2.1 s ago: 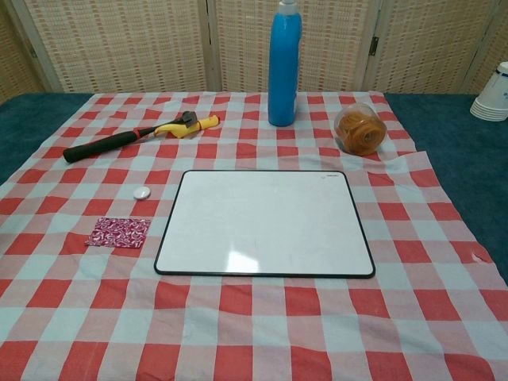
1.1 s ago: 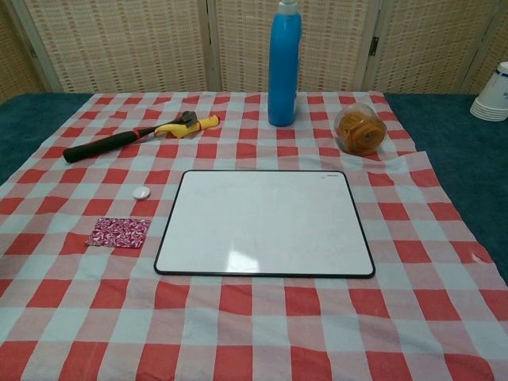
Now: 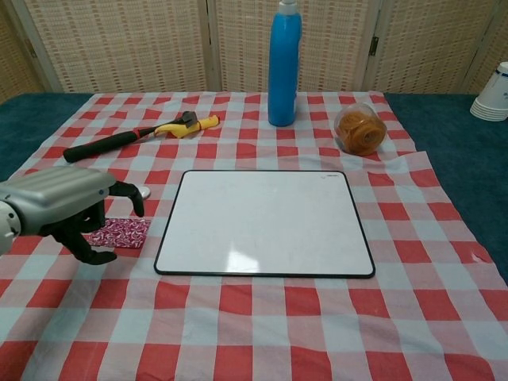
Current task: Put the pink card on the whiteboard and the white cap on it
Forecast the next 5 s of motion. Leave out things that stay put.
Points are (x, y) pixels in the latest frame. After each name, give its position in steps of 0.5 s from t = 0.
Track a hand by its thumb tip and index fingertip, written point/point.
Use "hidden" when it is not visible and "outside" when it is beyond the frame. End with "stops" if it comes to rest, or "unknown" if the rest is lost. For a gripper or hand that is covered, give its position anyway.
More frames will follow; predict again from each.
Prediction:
pink patterned card: (118, 233) (118, 233) (118, 233) (118, 233) (119, 232) (124, 227) (191, 203) (251, 197) (256, 207) (255, 213) (255, 213)
robot hand: (114, 256)/(141, 214) (105, 242)/(124, 194) (102, 251)/(119, 207) (103, 248)/(118, 210) (104, 247)/(118, 215) (106, 240)/(119, 211) (174, 217)/(185, 187) (236, 211)/(242, 183) (231, 209)/(238, 170) (188, 203)/(195, 169) (158, 201)/(164, 178)

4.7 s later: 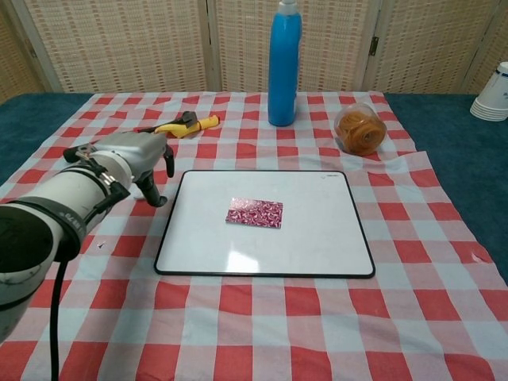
round white cap: (141, 193) (141, 193) (141, 193) (141, 193) (141, 193) (142, 191) (184, 189) (238, 196) (265, 210) (261, 207) (260, 210)
robot hand: (164, 200)/(171, 175) (154, 202)/(160, 180) (151, 200)/(156, 180) (139, 202)/(144, 183) (139, 202)/(144, 185) (140, 200)/(144, 184) (182, 199)/(186, 181) (235, 206)/(240, 187) (260, 220)/(267, 201) (256, 217)/(263, 197) (248, 208)/(257, 181)

